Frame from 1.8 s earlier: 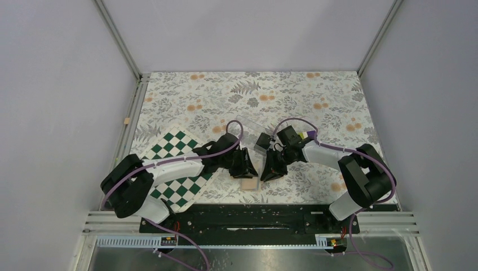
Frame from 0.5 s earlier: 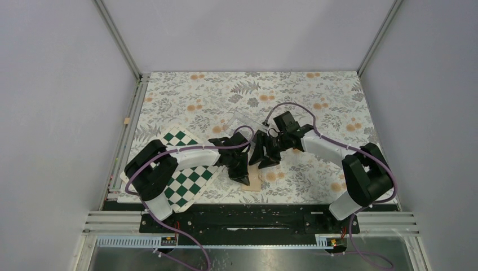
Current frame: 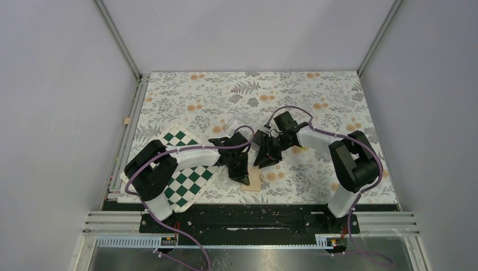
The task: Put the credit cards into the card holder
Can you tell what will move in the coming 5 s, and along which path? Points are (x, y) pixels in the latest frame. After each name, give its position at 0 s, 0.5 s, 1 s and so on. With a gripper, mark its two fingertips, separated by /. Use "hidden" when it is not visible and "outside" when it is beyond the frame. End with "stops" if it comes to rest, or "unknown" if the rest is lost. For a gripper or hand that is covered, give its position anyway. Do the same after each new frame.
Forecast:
robot's left gripper: (249, 184)/(249, 184) (255, 178)/(260, 177) (260, 176)/(264, 175) (261, 175)/(262, 175) (255, 174)/(255, 174) (254, 173)/(259, 172) (259, 173)/(262, 172) (260, 176)/(261, 176) (254, 176)/(255, 176) stops

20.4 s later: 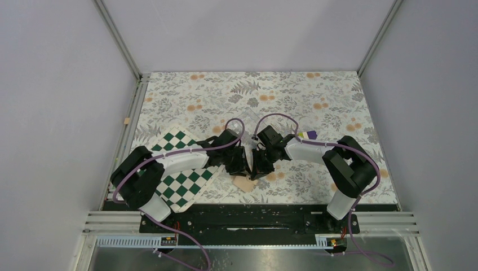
robot's right gripper: (252, 179)/(252, 179) (252, 179)/(252, 179) (252, 179)/(252, 179) (252, 179)/(252, 179) (251, 177)/(252, 177) (251, 176)/(251, 176) (249, 177)/(249, 177) (249, 178)/(249, 178) (248, 175)/(248, 175) (247, 171)/(247, 171) (246, 170)/(246, 170)

